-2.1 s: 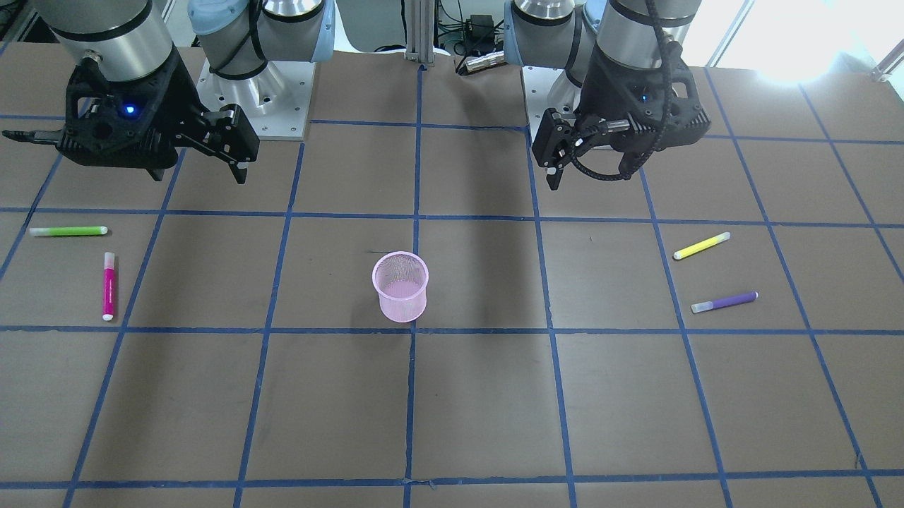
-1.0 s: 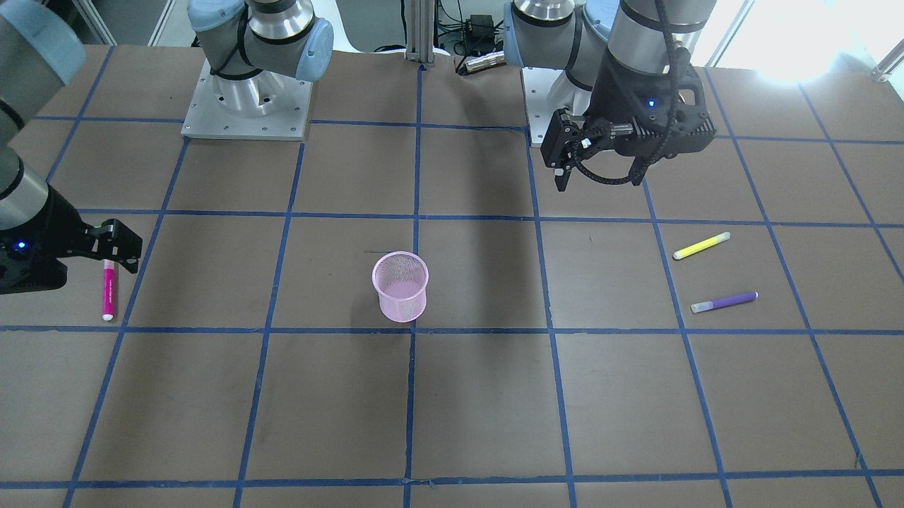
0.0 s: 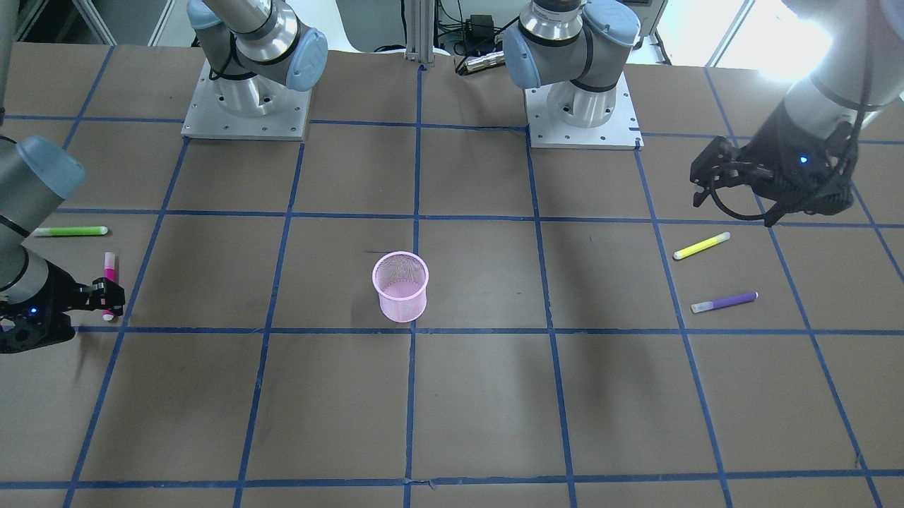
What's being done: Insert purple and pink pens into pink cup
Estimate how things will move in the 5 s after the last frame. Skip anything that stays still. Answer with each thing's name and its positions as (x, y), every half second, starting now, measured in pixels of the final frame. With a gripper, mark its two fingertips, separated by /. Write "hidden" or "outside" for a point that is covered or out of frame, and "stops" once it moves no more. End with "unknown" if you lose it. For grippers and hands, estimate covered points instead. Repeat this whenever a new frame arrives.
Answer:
pink pen: (109, 286) (107, 286) (99, 289) (87, 294) (141, 294) (249, 281) (376, 258) (415, 258) (402, 271) (398, 281) (403, 286)
purple pen: (725, 302) (725, 302) (725, 302) (725, 302) (725, 302) (725, 302) (725, 302) (724, 301) (724, 300) (731, 298) (746, 296)
robot's left gripper: (760, 222)/(695, 204) (790, 240)/(734, 211) (802, 261)/(754, 224) (794, 291)/(760, 248) (772, 310)/(746, 267) (762, 319)/(739, 277) (747, 317)/(728, 278) (744, 315)/(728, 281) (733, 303)/(728, 293) (739, 298)/(737, 294) (758, 295)/(756, 291)
robot's right gripper: (122, 311)/(68, 324) (116, 310)/(81, 318) (109, 312)/(91, 316) (94, 315)/(84, 318) (126, 320)/(113, 324) (309, 286)/(297, 293) (436, 258)/(425, 264) (433, 270)/(422, 276) (422, 283)/(412, 288) (401, 294)/(377, 303) (396, 302)/(332, 323)

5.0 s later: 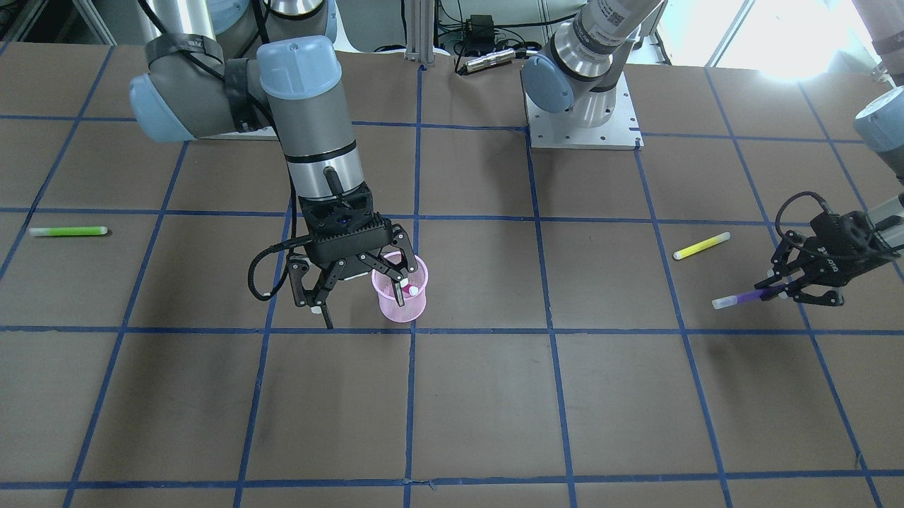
purple pen: (747, 296) (726, 280) (657, 256) (582, 241) (507, 227) (433, 215) (420, 233) (407, 252) (396, 269) (391, 279) (391, 279)
robot's left gripper: (758, 295)/(756, 291) (739, 277)/(736, 273) (671, 250)/(668, 246) (594, 227)/(590, 224) (521, 217)/(516, 217) (429, 204)/(426, 206) (388, 218)/(386, 221) (385, 237)/(383, 241) (392, 230)/(378, 251) (406, 215)/(377, 255) (454, 217)/(416, 248)
robot's right gripper: (397, 302)/(334, 322) (335, 275)/(260, 293) (287, 192)/(212, 204) (241, 192)/(164, 205) (234, 186)/(159, 201) (237, 182)/(162, 194) (233, 185)/(158, 184) stops

